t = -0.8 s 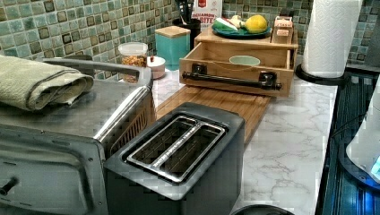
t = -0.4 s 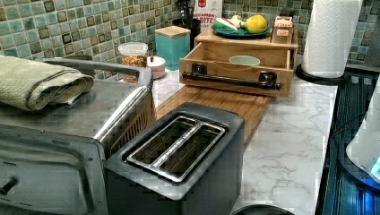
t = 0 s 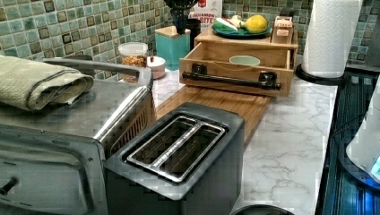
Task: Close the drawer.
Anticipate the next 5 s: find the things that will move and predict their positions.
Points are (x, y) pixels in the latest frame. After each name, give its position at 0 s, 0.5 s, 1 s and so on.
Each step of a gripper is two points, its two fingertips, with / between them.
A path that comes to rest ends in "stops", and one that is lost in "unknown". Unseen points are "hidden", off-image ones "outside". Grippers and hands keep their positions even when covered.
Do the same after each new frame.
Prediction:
wooden drawer with black handle: (238, 69) (238, 69) (238, 69) (238, 69) (238, 69) (238, 68) (239, 66) (242, 60) (244, 55) stops
black robot gripper: (179, 34)/(182, 33) (178, 52)/(181, 51) (183, 68)/(186, 66) (197, 79)/(200, 78) (211, 91)/(214, 90) (224, 97)/(227, 96) (231, 95)/(234, 94) (232, 84)/(235, 82) (234, 71)/(237, 69) (235, 65)/(237, 64) (235, 66)/(237, 64)

